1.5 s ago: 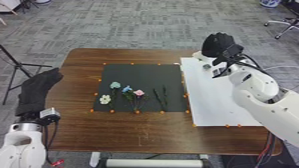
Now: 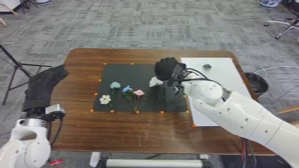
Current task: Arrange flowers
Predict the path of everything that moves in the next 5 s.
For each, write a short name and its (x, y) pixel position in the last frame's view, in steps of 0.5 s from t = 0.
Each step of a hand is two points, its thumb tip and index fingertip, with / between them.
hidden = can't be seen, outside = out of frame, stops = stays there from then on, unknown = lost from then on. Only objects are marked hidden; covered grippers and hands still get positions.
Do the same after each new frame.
dark gray-blue flower head: (207, 67) (207, 67) (207, 67) (207, 67) (208, 70) (206, 69) (195, 74) (179, 83) (173, 90) (172, 93) (171, 95)
right robot hand: (160, 80)/(156, 76) (170, 67)/(169, 60) (180, 54)/(181, 44) (198, 63)/(200, 52) (206, 73)/(206, 65) (206, 73)/(206, 67) (195, 76)/(196, 71) (180, 85)/(180, 80) (175, 92)/(174, 86) (174, 95)/(174, 88) (175, 90)/(176, 83)

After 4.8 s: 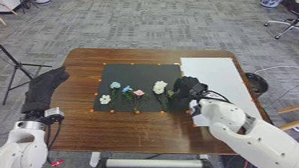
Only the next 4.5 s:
left robot hand: (69, 75)/(65, 67) (68, 74)/(64, 66) (68, 74)/(64, 66) (72, 73)/(69, 66) (76, 75)/(73, 68) (75, 77)/(71, 70) (72, 77)/(66, 69) (70, 78)/(63, 69) (70, 81)/(63, 70) (71, 85)/(63, 70)
right robot hand: (173, 97)/(174, 90) (178, 80)/(181, 74) (195, 64)/(197, 53) (216, 57)/(220, 38) (214, 67)/(225, 45) (211, 75)/(221, 56) (208, 76)/(218, 57) (207, 77)/(216, 59) (205, 78)/(214, 60) (204, 79)/(212, 62)

